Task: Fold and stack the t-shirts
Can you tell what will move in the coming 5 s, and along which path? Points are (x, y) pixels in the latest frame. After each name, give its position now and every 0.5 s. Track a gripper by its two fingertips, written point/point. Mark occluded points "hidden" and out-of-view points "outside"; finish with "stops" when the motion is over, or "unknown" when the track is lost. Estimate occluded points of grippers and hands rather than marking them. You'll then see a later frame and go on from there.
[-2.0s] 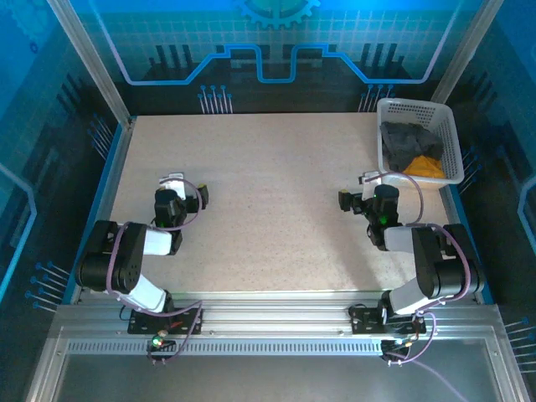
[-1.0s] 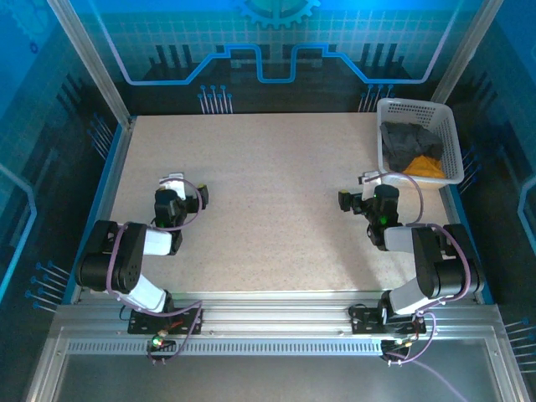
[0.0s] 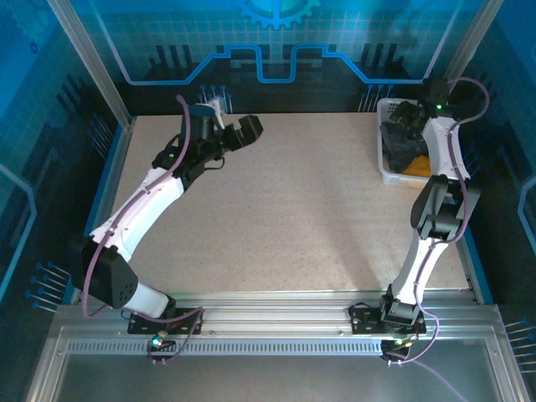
dark gray t-shirt: (409, 144) (409, 144) (408, 138) (405, 126) (397, 101) (340, 141) (283, 180) (238, 211) (238, 211) (239, 209) (216, 204)
robot's left gripper: (207, 131)/(235, 116) (226, 140)/(256, 129) (223, 143)/(253, 132) (218, 149)/(248, 138) (216, 153)/(246, 141) (162, 158)/(195, 141) (152, 175)/(185, 160) (219, 179)/(246, 175) (240, 178)/(260, 179) (233, 160)/(234, 160) (155, 149)/(156, 148)
robot's right gripper: (405, 117)/(426, 135) (399, 136)/(409, 149) (405, 143)/(406, 143) (418, 86)/(418, 86) (404, 23)/(404, 24) (261, 47)/(261, 47) (273, 146)/(289, 150) (299, 197)/(312, 204) (306, 196)/(318, 205) (309, 202)/(322, 212) (268, 208)/(281, 218)

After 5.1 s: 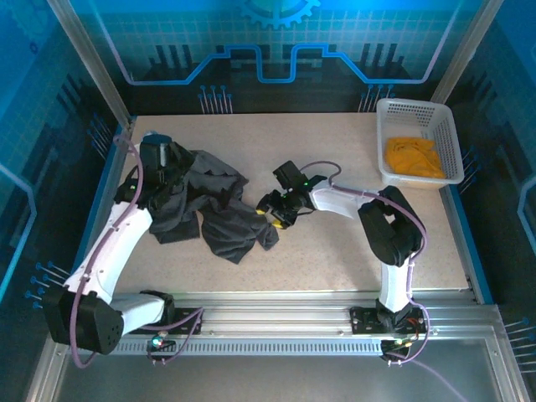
dark gray t-shirt: (211, 203) (222, 183) (234, 162) (245, 141) (266, 166) (269, 189) (265, 182) (265, 182) (266, 182) (277, 184) (277, 185)
robot's left gripper: (156, 154)/(156, 154) (156, 153)/(156, 152) (159, 134)/(159, 133) (137, 103)/(137, 103) (131, 96)/(131, 95) (159, 130)/(169, 117) (164, 228)/(175, 216) (157, 235)/(168, 223) (149, 219)/(159, 207) (157, 218)/(166, 208) (173, 218)/(177, 214)
robot's right gripper: (263, 210)/(275, 220) (257, 214)/(268, 224) (285, 177)/(285, 178) (340, 112)/(340, 112) (384, 104)/(384, 104) (338, 130)/(352, 137) (331, 218)/(344, 223) (346, 229)/(359, 236) (364, 225)/(364, 225) (381, 224)/(382, 225) (379, 222)/(381, 223)

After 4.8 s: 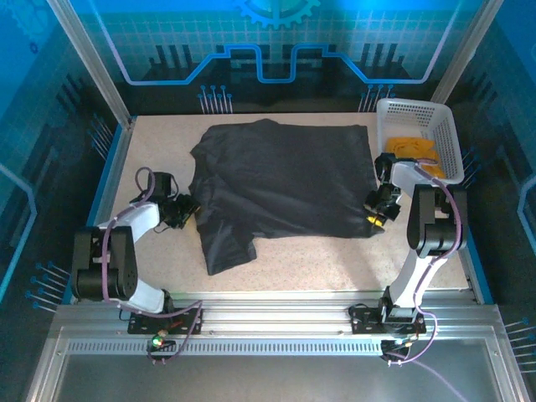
dark gray t-shirt: (277, 184) (276, 185) (271, 187) (271, 187) (268, 187) (263, 187) (257, 187) (248, 139) (246, 131) (252, 170) (255, 178)
robot's left gripper: (167, 219)/(176, 210) (161, 215)/(161, 215) (153, 217)/(154, 217) (154, 217)/(154, 217) (157, 199)/(157, 199) (116, 125)/(116, 124) (67, 86)/(67, 85) (116, 82)/(116, 81) (65, 88)/(65, 87) (140, 221)/(144, 208) (170, 205)/(172, 199)
robot's right gripper: (379, 222)/(381, 223) (383, 222)/(390, 227) (373, 244)/(384, 254) (367, 242)/(376, 251) (367, 204)/(367, 204) (392, 128)/(392, 128) (405, 112)/(405, 112) (367, 79)/(368, 79) (402, 95)/(402, 95) (360, 200)/(371, 208) (339, 188)/(347, 192)

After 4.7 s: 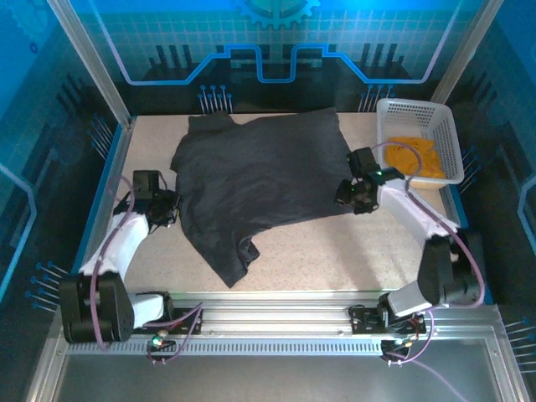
dark gray t-shirt: (254, 178) (256, 178) (257, 178) (257, 178) (257, 179) (257, 181) (257, 185) (262, 195) (267, 192) (269, 183) (269, 177)
robot's left gripper: (152, 213)/(155, 204) (172, 207)/(175, 202) (159, 194)/(165, 185) (163, 234)/(171, 225) (175, 265)/(181, 260) (177, 258)/(178, 257) (173, 260)/(173, 260) (165, 273)/(165, 272) (175, 223)/(176, 223) (175, 180)/(175, 179) (170, 169)/(170, 169)
robot's right gripper: (345, 198)/(356, 203) (344, 195)/(352, 199) (340, 216)/(349, 220) (351, 200)/(364, 206) (354, 217)/(369, 225) (364, 218)/(372, 226) (365, 223)/(365, 223) (378, 246)/(379, 246) (377, 240)/(377, 240) (374, 212)/(374, 212) (373, 204)/(373, 205)

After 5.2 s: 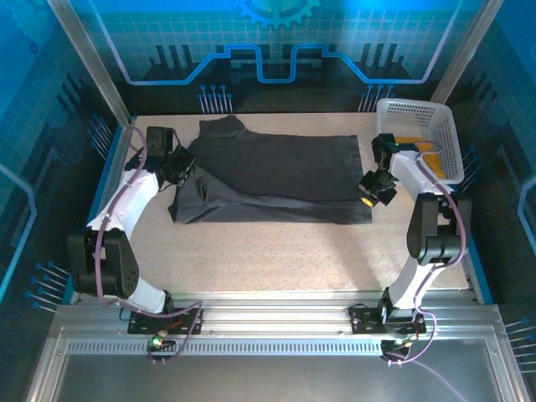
dark gray t-shirt: (269, 177) (268, 175) (268, 175) (268, 175) (266, 178) (260, 194) (256, 201) stops
robot's left gripper: (169, 166)/(169, 165) (172, 158)/(172, 158) (166, 164)/(176, 154) (165, 206)/(167, 204) (157, 209)/(158, 208) (143, 239)/(144, 237) (137, 231)/(144, 220) (173, 227)/(181, 214) (179, 222)/(180, 222) (200, 191)/(201, 190) (214, 187)/(214, 187)
robot's right gripper: (373, 202)/(373, 202) (370, 198)/(370, 198) (363, 186)/(375, 194) (357, 204)/(361, 206) (356, 209)/(363, 211) (354, 234)/(362, 236) (340, 225)/(356, 230) (311, 201)/(327, 206) (310, 200)/(326, 204) (315, 196)/(330, 201) (316, 196)/(331, 201)

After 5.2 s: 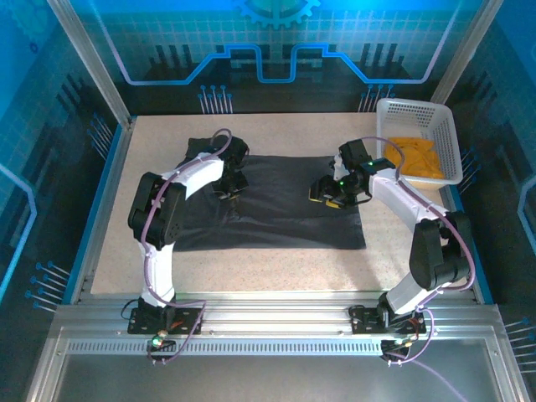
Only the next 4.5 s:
dark gray t-shirt: (256, 201) (256, 201) (253, 204) (247, 210) stops
robot's left gripper: (213, 187)/(216, 187) (180, 201)/(187, 196) (162, 237)/(167, 231) (145, 236)/(151, 227) (147, 158)/(155, 148) (156, 149)/(164, 141) (170, 148)/(170, 148) (169, 138)/(169, 138) (175, 139)/(175, 139) (176, 138)/(176, 138)
robot's right gripper: (316, 196)/(331, 202) (335, 215)/(346, 220) (330, 236)/(342, 237) (323, 235)/(338, 237) (310, 167)/(325, 173) (312, 174)/(327, 180) (316, 166)/(331, 172) (340, 159)/(350, 164) (338, 163)/(346, 167) (339, 163)/(343, 165)

